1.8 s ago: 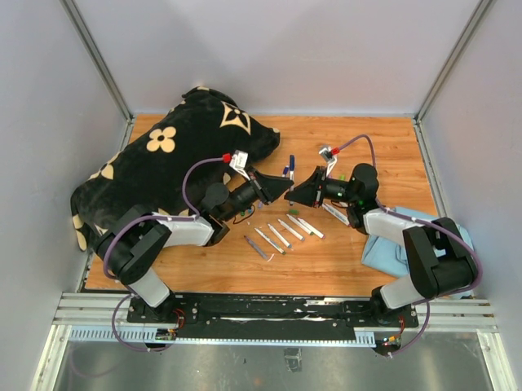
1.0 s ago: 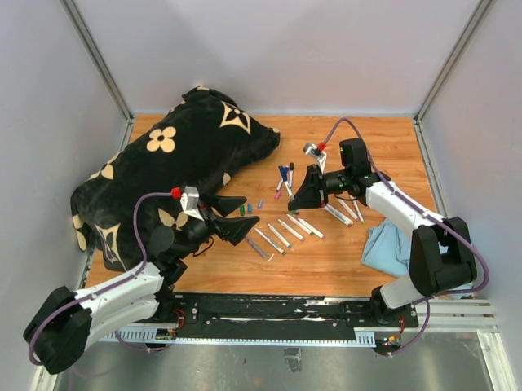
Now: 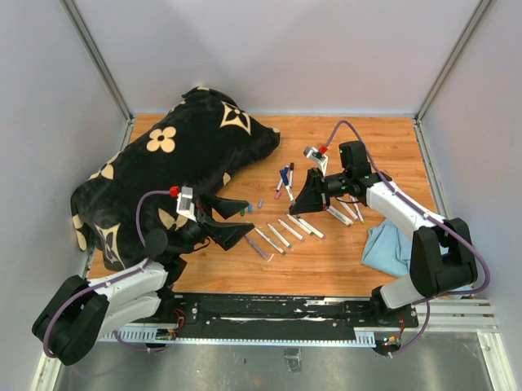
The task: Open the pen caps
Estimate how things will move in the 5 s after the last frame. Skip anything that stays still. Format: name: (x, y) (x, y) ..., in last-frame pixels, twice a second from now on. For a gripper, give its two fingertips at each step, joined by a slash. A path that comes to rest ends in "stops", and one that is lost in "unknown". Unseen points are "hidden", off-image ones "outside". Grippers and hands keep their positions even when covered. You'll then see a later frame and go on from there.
long white marker with blue tip: (292, 199) (292, 199) (292, 200) (292, 200) (287, 204) (284, 203) (280, 205) (272, 214) (252, 243) (245, 254) (244, 254)
large dark blue marker cap: (284, 177) (284, 177) (284, 178) (283, 179) (278, 183) (274, 182) (252, 169) (217, 157) hidden hidden (214, 229)
robot's left gripper: (248, 203)/(253, 223) (251, 206)/(255, 220) (254, 205)/(258, 217) (259, 197)/(262, 209) (276, 180)/(279, 186) (281, 182)/(281, 183) (238, 122)/(238, 123) (222, 156)/(223, 156) (205, 200)/(206, 200) (209, 224)/(210, 223) (213, 229)/(214, 228)
robot's right gripper: (290, 211)/(289, 210) (290, 211)/(289, 210) (290, 212)/(289, 212) (289, 213)/(289, 212) (285, 219)/(285, 218) (284, 219)/(284, 218) (277, 224)/(277, 223) (275, 227)/(275, 226) (253, 255)/(255, 253) (252, 257)/(253, 255) (251, 262)/(254, 259)

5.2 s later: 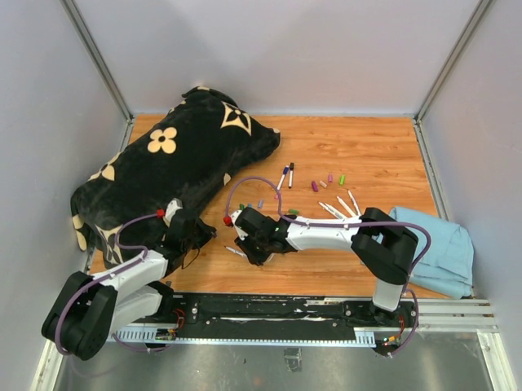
robot's left gripper: (212, 230)/(214, 228) (210, 230)/(218, 222) (206, 233)/(221, 220) (215, 225)/(230, 216) (225, 215)/(240, 216) (229, 215)/(241, 219) (229, 215)/(242, 221) stops
robot's right gripper: (251, 261)/(254, 257) (251, 261)/(255, 257) (246, 256)/(250, 251) (259, 234)/(266, 220) (296, 202)/(303, 186) (305, 188)/(317, 164) (303, 174)/(317, 152) (300, 169)/(314, 148) (299, 173)/(314, 156) stops

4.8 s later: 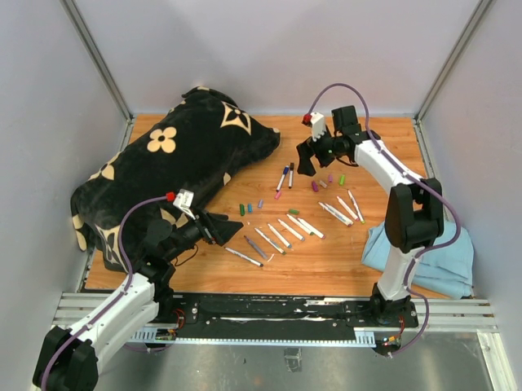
white marker with black tip: (291, 178) (291, 178) (291, 178) (292, 177) (295, 177) (298, 176) (299, 176) (301, 173) (300, 171) (297, 170) (291, 167)
black marker cap: (292, 166) hidden hidden hidden hidden hidden (290, 166) (291, 162) (291, 159) (288, 158) (282, 154)
robot's left gripper: (228, 217)/(242, 223) (228, 217)/(242, 224) (227, 219)/(242, 225) (227, 219)/(242, 225) (227, 219)/(241, 225) (226, 219)/(241, 226) (227, 220)/(241, 225) (231, 218)/(243, 223) (235, 217)/(246, 222) (241, 207)/(251, 208) (243, 178)/(253, 174)
robot's right gripper: (299, 171)/(315, 157) (295, 172)/(311, 159) (293, 172)/(302, 166) (287, 179)/(295, 174) (291, 179)/(296, 176) (296, 177)/(298, 176) (298, 176)/(299, 175) (300, 175)/(301, 174) (300, 172)/(301, 172) (297, 173)/(298, 173) (291, 164)/(291, 163)

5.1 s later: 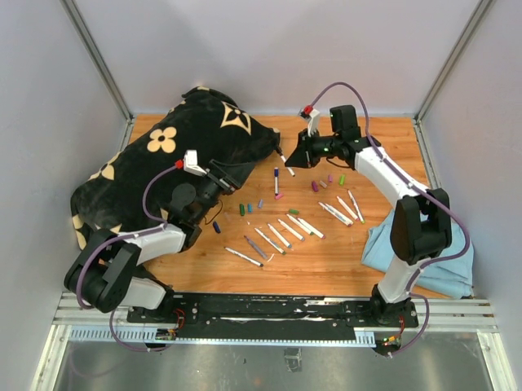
white marker with black tip: (288, 165) (265, 180) (264, 185) (261, 188) (257, 193) (257, 196) (257, 196) (257, 214) (256, 242) (249, 250) (243, 257)
black marker cap: (279, 152) (255, 167) hidden hidden hidden hidden hidden hidden hidden hidden (207, 239)
robot's left gripper: (243, 169)/(253, 163) (249, 166)/(258, 160) (250, 168)/(257, 164) (253, 168)/(254, 168) (248, 172)/(249, 172) (250, 175)/(252, 175) (249, 173)/(251, 173) (232, 170)/(234, 170) (209, 178)/(210, 177) (201, 217)/(203, 216) (205, 238)/(207, 236)
robot's right gripper: (285, 164)/(286, 163) (262, 179)/(263, 178) (262, 184)/(262, 183) (259, 188)/(261, 185) (253, 202)/(257, 190) (251, 198)/(252, 194) (250, 198)/(251, 197) (254, 217)/(254, 216) (246, 252)/(247, 251) (235, 271)/(236, 270) (237, 269)/(239, 266)

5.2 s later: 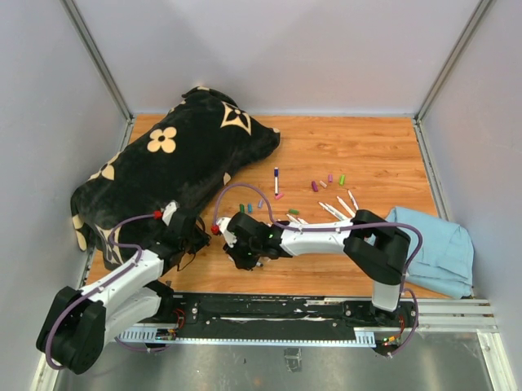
robot's left gripper: (206, 237)/(209, 236) (206, 237)/(209, 234) (204, 238)/(211, 232) (202, 236)/(212, 228) (204, 232)/(217, 223) (213, 215)/(230, 214) (213, 210)/(233, 214) (210, 208)/(230, 212) stops
robot's right gripper: (237, 267)/(239, 264) (237, 264)/(239, 260) (236, 265)/(239, 259) (238, 265)/(242, 257) (236, 258)/(239, 246) (269, 210)/(276, 189) (281, 185)/(295, 164) (276, 176)/(292, 161) (278, 180)/(286, 176) (277, 183)/(282, 180) (282, 181)/(284, 179)

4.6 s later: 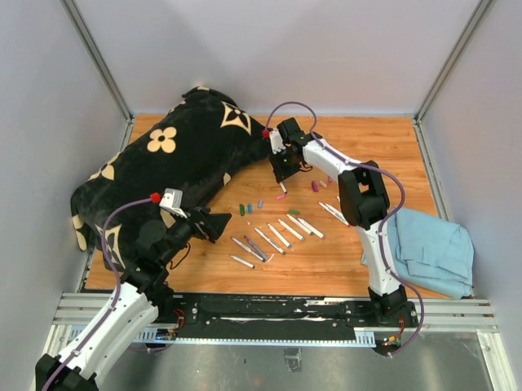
short white marker with blue tip: (281, 184) (287, 181) (289, 180) (293, 181) (296, 180) (291, 176) (276, 179) (268, 187) (266, 190) (268, 193) (272, 205)
small blue marker cap: hidden (277, 173) (277, 173) (282, 174) (285, 172) (279, 166) (265, 166) (256, 175) (254, 178) (257, 180) (232, 158)
robot's left gripper: (210, 208)/(230, 213) (210, 208)/(230, 213) (212, 209)/(231, 214) (225, 217)/(239, 221) (230, 215)/(242, 218) (238, 196)/(250, 197) (239, 173)/(250, 169) (249, 172)/(256, 169) (255, 174)/(257, 173) (259, 176)/(260, 176) (245, 166)/(246, 166)
robot's right gripper: (278, 182)/(282, 179) (284, 180)/(286, 179) (289, 181)/(291, 179) (294, 182)/(294, 181) (298, 180)/(298, 179) (291, 179)/(292, 178) (279, 176)/(279, 176) (265, 190)/(265, 189) (265, 190)/(265, 189) (261, 198)/(263, 191) (260, 203)/(260, 202)

